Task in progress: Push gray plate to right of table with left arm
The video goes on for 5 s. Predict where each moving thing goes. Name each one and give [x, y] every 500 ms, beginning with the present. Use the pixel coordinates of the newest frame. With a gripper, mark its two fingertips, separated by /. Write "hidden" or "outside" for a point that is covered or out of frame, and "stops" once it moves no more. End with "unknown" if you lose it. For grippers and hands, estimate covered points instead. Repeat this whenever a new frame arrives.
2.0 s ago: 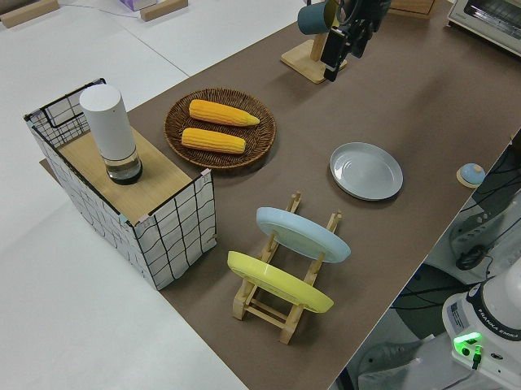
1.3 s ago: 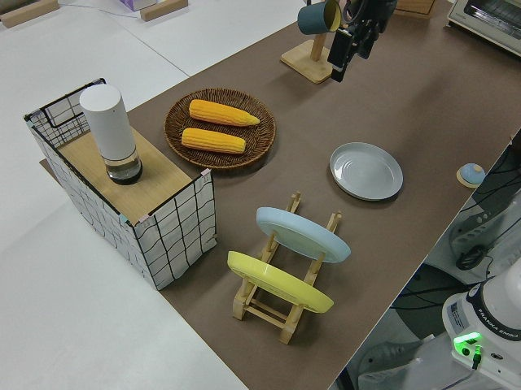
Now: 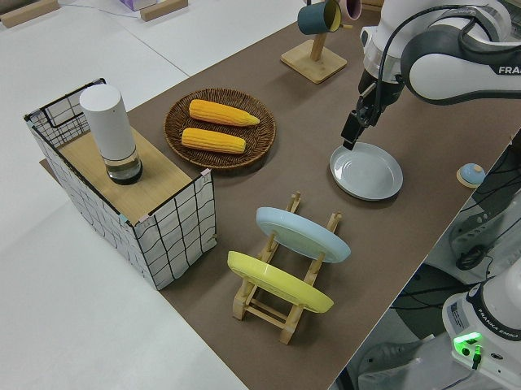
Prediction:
gray plate: [366, 171] [366, 171] [366, 171] [366, 171] [366, 171] [366, 171] [366, 170] [366, 170] [379, 155] [393, 140] [409, 121]
black robot gripper: [348, 148]/[372, 124] [345, 161]/[370, 136] [343, 173]/[368, 148] [341, 182]/[365, 159] [340, 190]/[363, 166] [339, 196]/[361, 173] [342, 193]/[356, 179] [346, 190]/[350, 185] [362, 175]/[366, 170] [379, 159]/[382, 155] [398, 139]/[401, 136]

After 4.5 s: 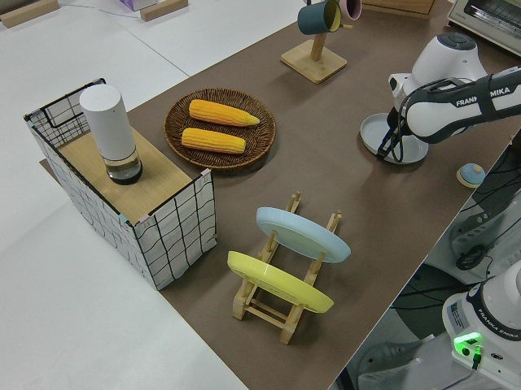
gray plate: [394, 139] [410, 120] [426, 102] [433, 90] [439, 79] [441, 77] stops
black robot gripper: [380, 158]/[383, 154] [399, 138]/[403, 134] [418, 119]/[422, 115] [427, 107]/[430, 104] [434, 97]/[437, 93] [435, 97]/[444, 86] [432, 98]/[445, 81] [417, 99]/[432, 82] [402, 101]/[419, 82] [390, 94]/[407, 77] [374, 93]/[392, 76]

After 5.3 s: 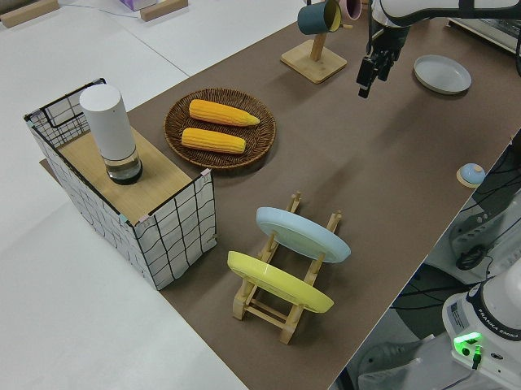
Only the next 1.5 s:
black robot gripper: [363, 96]/[383, 79] [351, 93]/[374, 74] [340, 89]/[366, 69] [332, 87]/[361, 66]

